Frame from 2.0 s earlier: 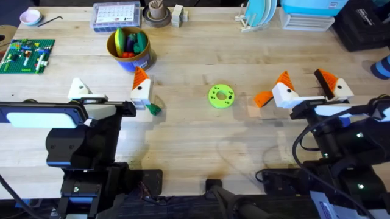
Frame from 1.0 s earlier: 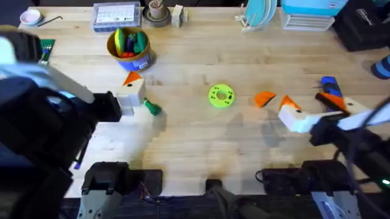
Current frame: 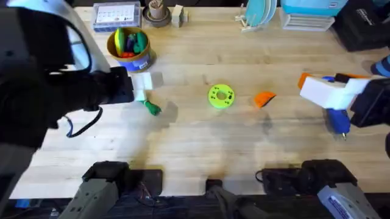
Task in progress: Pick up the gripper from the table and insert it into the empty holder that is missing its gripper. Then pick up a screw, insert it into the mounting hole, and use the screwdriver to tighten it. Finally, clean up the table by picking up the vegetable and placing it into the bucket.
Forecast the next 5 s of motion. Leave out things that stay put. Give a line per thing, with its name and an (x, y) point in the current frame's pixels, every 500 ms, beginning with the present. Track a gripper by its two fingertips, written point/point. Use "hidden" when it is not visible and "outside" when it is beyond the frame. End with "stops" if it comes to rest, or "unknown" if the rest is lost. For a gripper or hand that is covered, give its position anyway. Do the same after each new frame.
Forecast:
left gripper: (105, 63)/(149, 72) (102, 67)/(143, 77) (99, 70)/(137, 81) (95, 67)/(144, 64) (93, 62)/(151, 53) (95, 59)/(161, 52) (78, 31)/(157, 32) (86, 34)/(162, 41) (112, 60)/(174, 71) (130, 76)/(183, 90) (133, 76)/(184, 92)
right gripper: (303, 73)/(336, 74) (306, 65)/(341, 66) (310, 58)/(345, 57) stops

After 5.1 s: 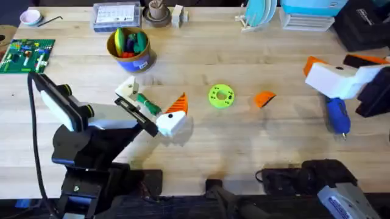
orange gripper finger: (264, 99) (264, 99) (264, 99) (264, 99) (264, 99) (264, 99) (264, 99) (265, 88) (247, 83) (217, 87) (187, 91)
left gripper: (133, 76)/(185, 92) (135, 76)/(187, 95) (152, 82)/(197, 115) (160, 86)/(202, 125) stops
right gripper: (310, 56)/(346, 55) (310, 56)/(346, 55) (310, 56)/(346, 55) (288, 66)/(314, 64) (270, 87)/(289, 80) (263, 102)/(278, 92) (264, 101)/(274, 94) (265, 90)/(273, 85) (248, 83)/(255, 81) (220, 83)/(226, 87) (192, 83)/(196, 92)

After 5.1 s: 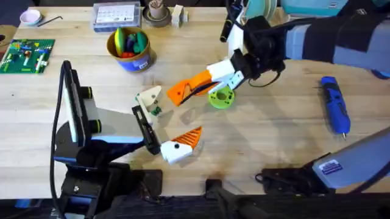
orange gripper finger: (181, 92) (175, 95) (170, 98) (168, 100) (168, 99) (162, 96) (153, 92) (145, 87) (143, 85) (144, 86) (153, 91)
left gripper: (160, 86)/(202, 126) (160, 86)/(202, 126) (160, 86)/(202, 126) (160, 86)/(202, 125) (160, 86)/(201, 125) (157, 85)/(199, 121) (148, 81)/(194, 111) (139, 78)/(189, 102) (136, 77)/(187, 98) (137, 77)/(188, 100) (146, 80)/(194, 110)
right gripper: (186, 83)/(190, 93) (180, 86)/(184, 96) (174, 89)/(179, 99) (172, 91)/(177, 101) (171, 90)/(176, 100) (162, 88)/(168, 98) (150, 84)/(156, 93) (141, 80)/(146, 90) (137, 78)/(143, 88) (139, 79)/(144, 89) (145, 82)/(154, 96)

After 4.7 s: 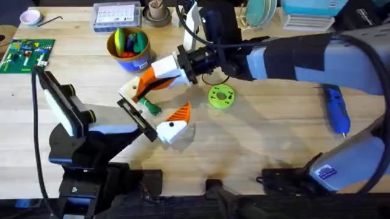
orange gripper finger: (146, 86) (158, 94) (161, 95) stops
left gripper: (139, 77)/(189, 102) (151, 82)/(197, 116) (170, 89)/(200, 122) (182, 92)/(201, 125) stops
right gripper: (140, 79)/(146, 89) (148, 85)/(160, 100) (168, 59)/(177, 72) (196, 51)/(205, 60) (232, 77)/(239, 77) (225, 99)/(232, 94) (227, 103)/(234, 96) (226, 103)/(233, 96) (225, 101)/(232, 95) stops

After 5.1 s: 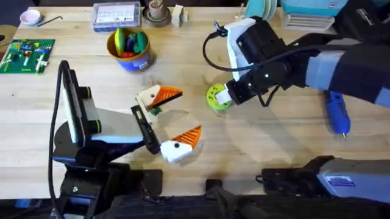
lime green screw holder ring: (219, 97) (218, 97) (222, 96) (227, 96) stops
right gripper: (224, 100)/(231, 94) (225, 100)/(229, 96) (230, 99)/(233, 96) (230, 91)/(233, 88) (213, 57)/(215, 54) (193, 55)/(195, 53) (170, 76)/(172, 73) (152, 92)/(155, 90) (152, 94)/(155, 91) (151, 95)/(153, 93) (151, 97)/(153, 95)

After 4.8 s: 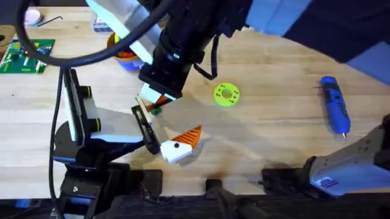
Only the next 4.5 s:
orange gripper finger: (163, 96) (163, 96) (163, 96) (163, 96) (163, 96) (163, 96) (163, 97) (163, 97) (165, 99) (173, 110)
small black screw: hidden hidden hidden hidden hidden hidden hidden (152, 96) (154, 99) (159, 110)
left gripper: (182, 93)/(201, 125) (182, 93)/(201, 125) (182, 93)/(201, 125) (182, 93)/(201, 125) (182, 93)/(201, 125) (182, 93)/(201, 125) (182, 94)/(201, 125) (182, 94)/(201, 125) (184, 96)/(200, 123) (190, 107)/(195, 115)
right gripper: (150, 97)/(152, 94) (152, 98)/(155, 95) (153, 99)/(155, 96) (151, 97)/(153, 95) (151, 98)/(153, 96) (147, 102)/(154, 93) (151, 97)/(162, 83) (184, 54)/(196, 45) (228, 23)/(242, 15) (318, 12)/(337, 5)

